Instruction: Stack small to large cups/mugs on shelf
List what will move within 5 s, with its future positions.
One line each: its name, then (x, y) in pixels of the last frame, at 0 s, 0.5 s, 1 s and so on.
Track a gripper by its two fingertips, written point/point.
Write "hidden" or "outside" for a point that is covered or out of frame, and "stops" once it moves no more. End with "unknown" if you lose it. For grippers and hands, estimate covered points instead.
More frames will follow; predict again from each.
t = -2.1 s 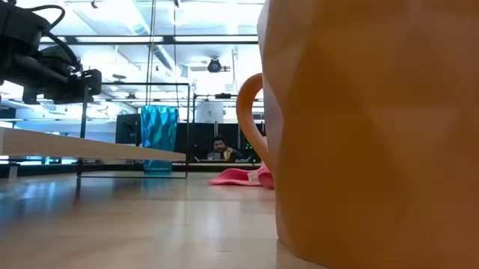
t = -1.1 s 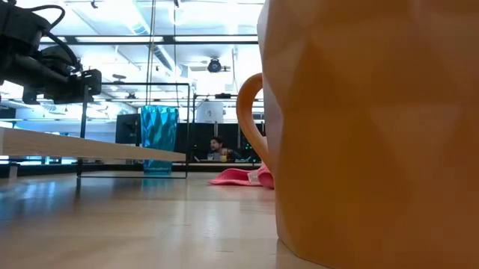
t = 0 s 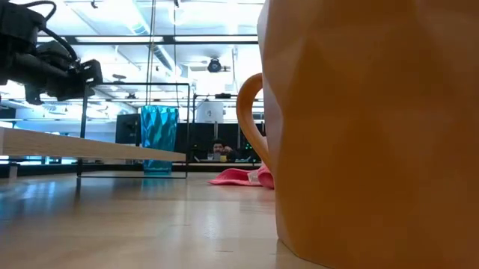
left gripper: (90, 92)/(85, 94) (84, 91)/(80, 94) (85, 51)/(82, 54) (80, 24)/(78, 27) (63, 4)/(60, 6) outside outside (148, 75)/(153, 75) (144, 102)/(152, 101) (141, 103)/(153, 102) (138, 119)/(149, 117)

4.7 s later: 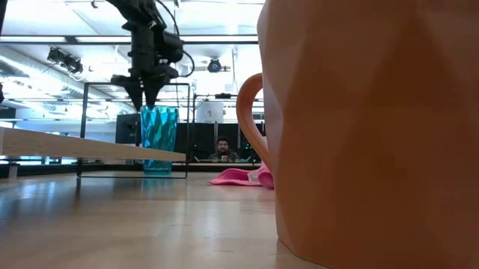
blue faceted tumbler: (159, 140) (159, 140) (157, 139) (170, 104) (188, 46) (192, 7) (181, 9) (131, 54) (110, 83) (112, 90) (115, 92)
left gripper: (138, 111)/(150, 110) (138, 124)/(148, 123) (140, 121)/(148, 120) (152, 90)/(158, 90) (162, 64)/(168, 64) outside outside (106, 49)/(109, 51) (105, 56)/(108, 59) (106, 62)/(110, 62) (107, 66)/(112, 64)

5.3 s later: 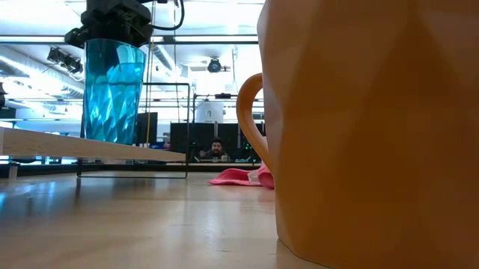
orange faceted mug: (380, 123) (380, 123) (380, 123) (380, 123) (380, 123) (380, 123) (380, 123) (380, 123) (380, 123) (359, 123) (283, 122)
left gripper: (106, 66)/(111, 64) (108, 49)/(120, 50) outside outside outside outside outside outside outside outside outside
right gripper: outside outside outside outside outside outside outside outside outside (443, 111)/(448, 117) (373, 103)/(377, 110)

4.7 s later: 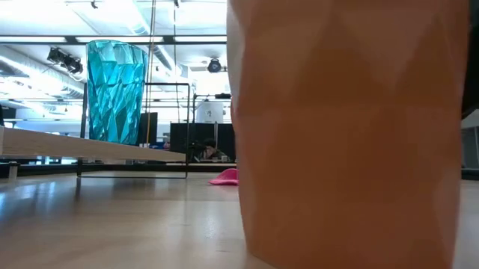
orange faceted mug: (349, 123) (250, 121) (248, 121) (246, 121) (239, 121) (216, 122) (193, 122) (189, 123) (189, 123) (189, 123) (202, 90)
left gripper: outside outside outside outside outside outside outside (172, 39)/(192, 45) (170, 56)/(190, 61) (169, 69)/(186, 73) outside
right gripper: (443, 111)/(448, 117) (338, 99)/(342, 106) (344, 96)/(348, 103) (350, 92)/(355, 99) (353, 91)/(357, 98) (338, 96)/(343, 103) (323, 102)/(329, 109) (323, 70)/(329, 76) (326, 66)/(333, 72) (329, 72)/(336, 78) (347, 59)/(353, 65)

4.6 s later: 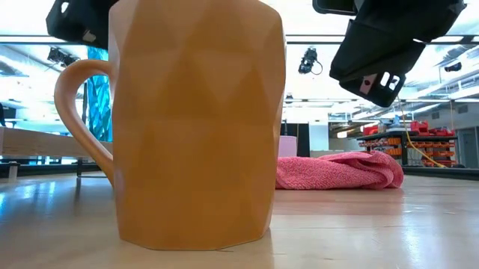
orange faceted mug: (189, 123) (205, 82) (222, 42) (238, 2) (180, 8) (116, 30) (47, 62) (34, 74) (31, 76) (30, 76) (51, 81)
left gripper: (168, 72)/(186, 75) outside outside outside outside outside (15, 41)/(21, 43) (12, 51)/(19, 53) (8, 57)/(16, 59) (10, 59)/(21, 61) (30, 63)/(40, 65)
right gripper: (330, 73)/(337, 79) (351, 55)/(357, 61) (371, 37)/(377, 43) (392, 19)/(397, 25) (388, 27)/(394, 33) (385, 32)/(390, 37) (382, 34)/(388, 39) (374, 40)/(379, 44) (370, 42)/(375, 47) stops

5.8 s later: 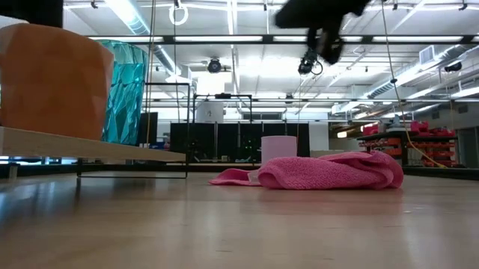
orange faceted mug: (52, 82) (52, 82) (52, 82) (52, 82) (52, 82) (57, 83) (59, 83) (49, 81) (39, 80) stops
left gripper: (27, 37)/(49, 42) outside outside outside outside outside (12, 53)/(24, 54) (19, 47)/(31, 49) (26, 42)/(38, 44) (48, 36)/(57, 37) (64, 32)/(70, 33)
right gripper: (275, 18)/(279, 24) (183, 64)/(186, 72) (143, 72)/(147, 80) (135, 77)/(139, 84) (127, 66)/(131, 73) (120, 53)/(124, 61) (112, 45)/(116, 53) (97, 55)/(102, 64) (82, 66)/(87, 74) (124, 39)/(129, 47) (158, 18)/(162, 25)

